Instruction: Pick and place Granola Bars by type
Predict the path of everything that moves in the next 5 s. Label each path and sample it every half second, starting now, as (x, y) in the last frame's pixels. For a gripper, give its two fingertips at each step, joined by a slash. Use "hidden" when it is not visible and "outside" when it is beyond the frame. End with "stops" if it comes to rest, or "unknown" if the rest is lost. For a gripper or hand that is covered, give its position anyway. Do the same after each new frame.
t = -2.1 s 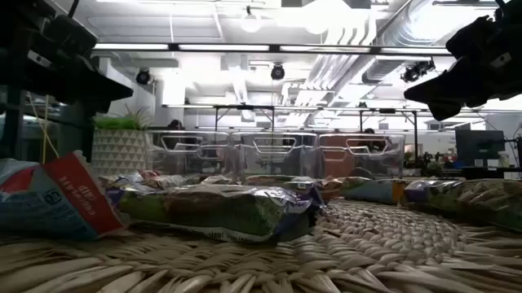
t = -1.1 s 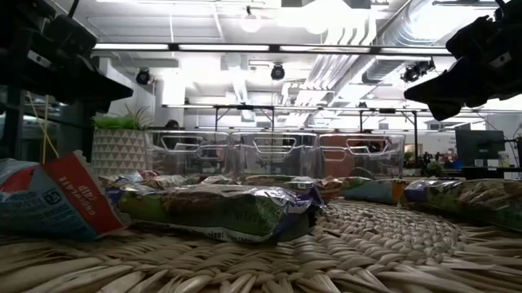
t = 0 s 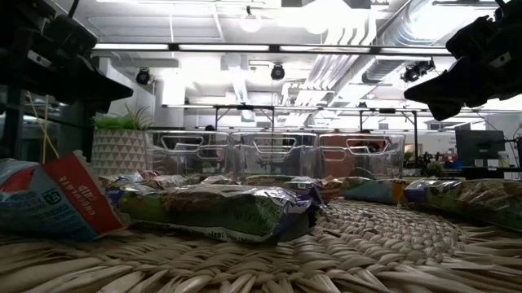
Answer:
robot's right gripper: (407, 95)/(407, 95) (407, 95)/(407, 95) (407, 95)/(407, 95) (406, 93)/(406, 93) (409, 85)/(409, 85) (409, 10)/(408, 11) outside outside outside outside outside

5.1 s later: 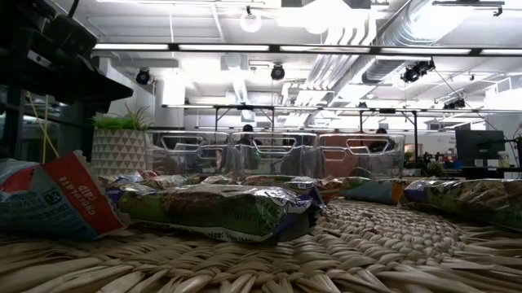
robot's right gripper: outside outside outside outside outside outside outside outside (443, 15)/(444, 24) outside outside

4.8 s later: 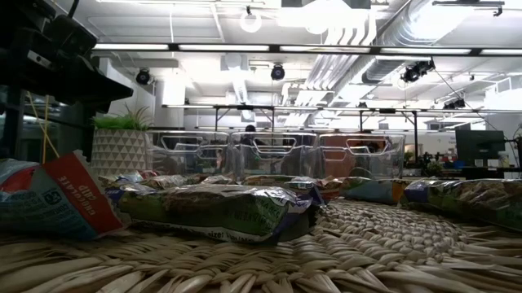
wrapped granola bar: hidden hidden hidden hidden hidden (342, 71) (358, 141) (364, 171) (364, 176) stops
robot's right gripper: outside outside outside outside outside (336, 79)/(338, 79) (351, 143)/(353, 143) (367, 165)/(372, 164) (358, 150)/(366, 150) (339, 65)/(346, 70) (337, 11)/(341, 23)

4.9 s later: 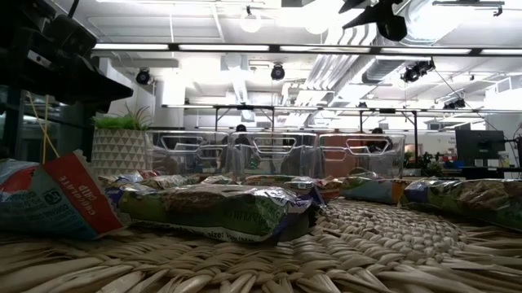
robot's right gripper: (337, 15)/(341, 25) outside/(346, 1) (375, 19)/(380, 28) (418, 102)/(423, 105) (408, 130)/(424, 131) (407, 170)/(424, 166) (400, 173)/(417, 169) (389, 174)/(407, 169) (416, 217)/(435, 213) (419, 219)/(434, 215) (423, 218)/(433, 216)

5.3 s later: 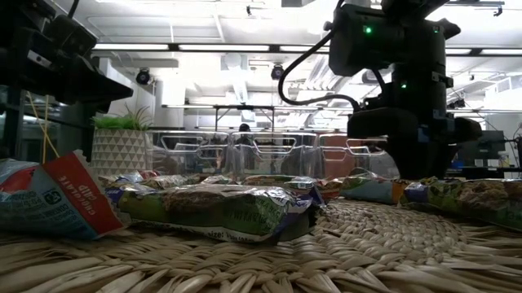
pale green granola bar: hidden (414, 154) (338, 90) hidden hidden (259, 14) (268, 72) (281, 133) (292, 156) (295, 168) (292, 177)
robot's right gripper: (425, 215)/(431, 214) (391, 161)/(395, 162) (314, 88)/(317, 93) outside outside outside (264, 84)/(266, 86) (271, 133)/(274, 134) (288, 161)/(291, 161) (285, 162)/(289, 163) (283, 162)/(288, 163)

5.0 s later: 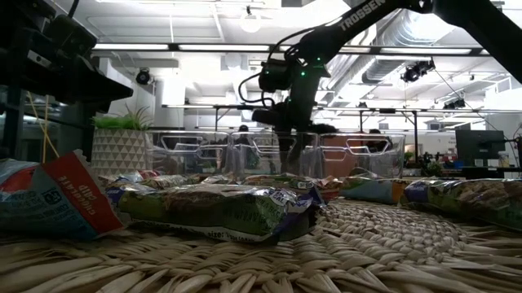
robot's right gripper: (283, 162)/(288, 163) (260, 123)/(265, 125) (249, 60)/(252, 67) (272, 79)/(270, 86) (295, 145)/(289, 150) (279, 159)/(277, 162) (272, 174)/(271, 175) (271, 185)/(271, 184) (266, 192)/(268, 191) (271, 195)/(271, 195) (272, 196)/(272, 195)

